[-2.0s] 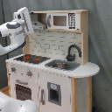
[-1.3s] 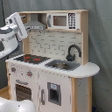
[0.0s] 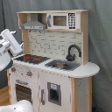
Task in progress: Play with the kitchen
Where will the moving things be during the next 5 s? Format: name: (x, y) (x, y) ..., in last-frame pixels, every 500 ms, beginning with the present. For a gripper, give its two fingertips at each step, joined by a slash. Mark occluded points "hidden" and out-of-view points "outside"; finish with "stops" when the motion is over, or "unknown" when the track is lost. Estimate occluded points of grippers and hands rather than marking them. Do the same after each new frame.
gripper: (16, 32)/(22, 40) (16, 41)/(22, 49) (11, 51)/(18, 58) (12, 58)/(19, 66) (14, 63)/(20, 71) (16, 64)/(21, 73) (17, 65)/(21, 74) (20, 66)/(24, 76) (25, 70)/(28, 80) (27, 70)/(31, 79) (30, 74)/(30, 74)

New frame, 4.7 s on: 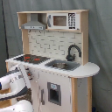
gripper: (28, 69)/(31, 79) (30, 74)/(30, 74) (30, 73)/(30, 73) (30, 73)/(30, 73) (30, 73)/(30, 73) (30, 73)/(30, 73) (30, 73)/(30, 73) (30, 73)/(30, 73) (30, 73)/(30, 73) (29, 73)/(29, 73) (26, 74)/(33, 72)

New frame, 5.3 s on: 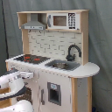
gripper: (25, 72)/(32, 73) (25, 72)/(32, 74) (24, 69)/(31, 71) (25, 65)/(32, 69) (24, 63)/(31, 68) (20, 61)/(27, 67) (16, 60)/(22, 67) (14, 60)/(19, 67) (14, 58)/(18, 67) (20, 52)/(22, 62) (24, 46)/(26, 56)

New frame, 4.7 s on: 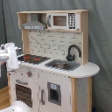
gripper: (22, 50)/(24, 60) (25, 45)/(27, 55) (28, 41)/(29, 51) (30, 37)/(31, 47) (33, 34)/(33, 44) (36, 31)/(35, 42) (40, 31)/(38, 42) (45, 36)/(41, 46) (48, 41)/(42, 49) (51, 43)/(44, 50) (55, 46)/(46, 52)

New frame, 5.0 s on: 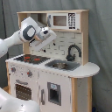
small steel pot: (60, 66) (60, 66) (60, 66) (60, 66) (60, 66) (60, 66) (62, 65) (63, 64) (59, 60) (53, 55) (47, 50)
gripper: (55, 46)/(46, 52) (56, 50)/(46, 55) (56, 54)/(46, 58) (59, 59)/(49, 62) (62, 61)/(52, 64) (61, 63)/(52, 66) (61, 66)/(51, 69) (55, 66)/(55, 66) (53, 62)/(53, 62) (48, 57)/(48, 57) (40, 51)/(40, 51)

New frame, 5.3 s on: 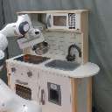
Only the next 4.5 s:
small steel pot: (41, 48) (35, 49) (31, 49) (29, 49) (28, 49) (26, 52) (26, 53) (27, 54) stops
gripper: (34, 50)/(34, 50) (28, 51)/(28, 51) (25, 51)/(25, 51) (23, 50)/(23, 50) (21, 50)/(21, 50) (19, 53)/(19, 53) (20, 55)/(20, 55) (23, 54)/(18, 55) (24, 53)/(15, 55) (22, 45)/(13, 48)

